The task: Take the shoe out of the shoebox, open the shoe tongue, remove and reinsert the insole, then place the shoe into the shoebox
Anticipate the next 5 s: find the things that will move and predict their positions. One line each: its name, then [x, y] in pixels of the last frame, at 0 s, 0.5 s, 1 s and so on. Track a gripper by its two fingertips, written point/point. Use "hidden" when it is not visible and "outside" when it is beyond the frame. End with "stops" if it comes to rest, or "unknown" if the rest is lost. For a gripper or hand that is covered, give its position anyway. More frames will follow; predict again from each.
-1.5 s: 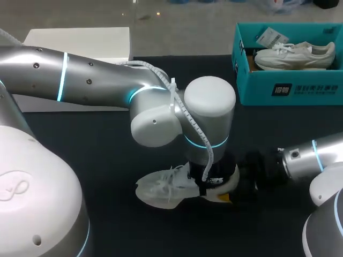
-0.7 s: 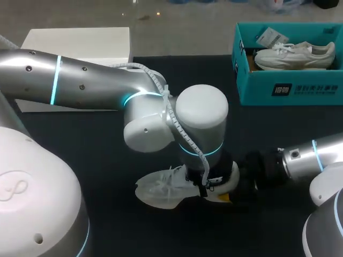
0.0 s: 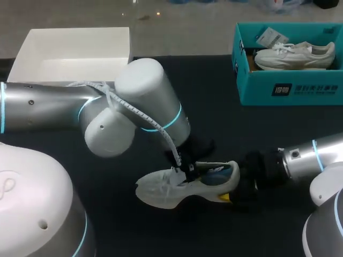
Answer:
blue and black insole: [193, 180] [194, 178] [195, 176] [197, 176] [200, 175] [205, 172] [213, 161] [223, 146] [227, 139] [229, 138] [233, 132]
robot's left gripper: [197, 179]/[197, 180] [201, 173]/[201, 174] [201, 171]/[201, 174] [201, 168]/[203, 180] [206, 173]/[206, 177] [211, 170]/[211, 171] [216, 159]/[216, 161] [225, 140]/[225, 141] [227, 136]/[227, 137] [229, 134]/[229, 135] [231, 124]/[231, 124]

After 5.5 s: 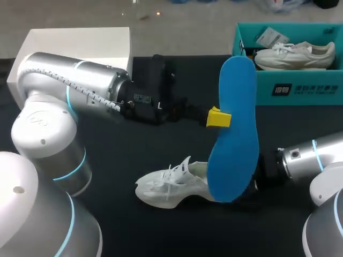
blue and black insole: [235, 132] [229, 153] [213, 156] [207, 154] stops
robot's left gripper: [229, 119]/[228, 119] [228, 136]/[228, 136] [207, 142]/[206, 142] [201, 142]/[201, 142] stops
robot's right gripper: [220, 198]/[219, 175] [220, 198]/[219, 175] [220, 198]/[219, 175] [220, 198]/[219, 175] [220, 198]/[219, 175] [220, 198]/[219, 174] [222, 195]/[223, 171] [222, 196]/[224, 171] [221, 192]/[225, 167] [226, 189]/[230, 164] [232, 185]/[234, 160]

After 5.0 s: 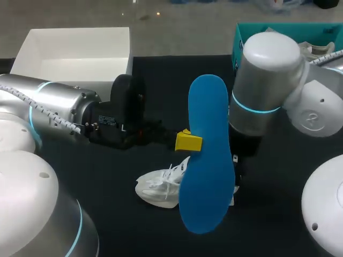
white sneaker: [187, 185] [187, 185] [187, 185] [187, 185] [187, 185] [187, 185] [187, 185] [187, 185] [187, 180] [189, 169] [195, 157]
robot's right gripper: [232, 185]/[234, 160] [234, 182]/[236, 155] [234, 182]/[235, 156] [234, 182]/[235, 156] [231, 181]/[231, 154] [218, 174]/[217, 148] [205, 175]/[206, 152] [203, 178]/[204, 160] [206, 172]/[206, 171] [208, 166]/[209, 165] [211, 162]/[212, 161]

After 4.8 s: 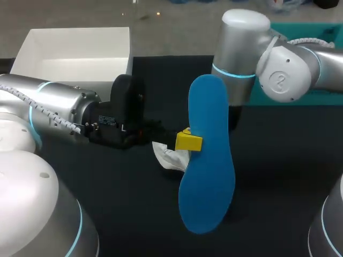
white sneaker: [192, 161] [199, 152] [204, 153] stops
blue and black insole: [207, 156] [207, 156] [207, 156] [207, 156] [207, 156] [204, 150] [197, 138] [191, 127] [193, 115] [201, 102] [206, 95]
robot's left gripper: [201, 143]/[201, 143] [201, 143]/[201, 143] [201, 143]/[201, 143] [201, 143]/[201, 143] [201, 143]/[201, 143] [201, 143]/[201, 143] [201, 143]/[201, 143] [186, 122]/[185, 123] [190, 117]/[189, 119] [189, 102]/[189, 103] [202, 93]/[202, 95]
robot's right gripper: [210, 163]/[211, 162] [212, 159]/[213, 158] [217, 158]/[218, 158] [217, 160]/[219, 160] [215, 163]/[220, 162] [207, 148]/[230, 153] [217, 138]/[239, 148] [244, 107]/[254, 128] [256, 105]/[259, 130] stops

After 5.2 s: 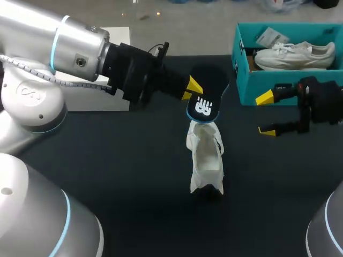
blue and black insole: [207, 94] [215, 95] [225, 100] [233, 103] [232, 107] [228, 117] [222, 120] [223, 118] [219, 118] [217, 112] [217, 112]
robot's left gripper: [201, 92]/[201, 93] [209, 96]/[209, 97] [220, 103]/[219, 104] [229, 105]/[228, 106] [226, 102]/[222, 112] [212, 76]/[194, 103] [209, 62]/[183, 87] [214, 64]/[181, 83] [224, 61]/[187, 70] [230, 62]/[193, 63] [236, 59]/[199, 59]
robot's right gripper: [257, 104]/[259, 129] [252, 77]/[255, 99] [244, 75]/[245, 92] [238, 79]/[238, 85] [237, 87]/[237, 88] [231, 95]/[231, 96] [224, 99]/[224, 100] [226, 99]/[227, 100] [222, 97]/[222, 99] [222, 90]/[222, 91] [221, 91]/[221, 92]

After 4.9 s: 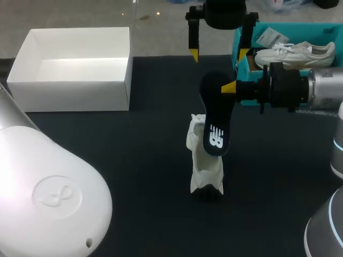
blue and black insole: [217, 112] [215, 111] [214, 110] [218, 109] [221, 106] [221, 91] [217, 81] [212, 80] [209, 81] [207, 82] [205, 87]
robot's left gripper: [235, 59]/[198, 59] [233, 62]/[196, 64] [236, 49]/[199, 56] [221, 44]/[186, 59] [207, 41]/[180, 64] [202, 40]/[182, 64] [204, 46]/[192, 71] [210, 55]/[204, 68] [212, 61]/[210, 67] [211, 65]/[210, 68] [209, 67]/[209, 69]
robot's right gripper: [222, 91]/[222, 92] [219, 90]/[219, 92] [218, 89]/[219, 90] [223, 87]/[223, 88] [225, 86]/[225, 88] [229, 72]/[228, 73] [224, 60]/[224, 62] [219, 60]/[219, 61] [216, 60]/[215, 62] [215, 61]/[215, 63] [219, 59]/[217, 70]

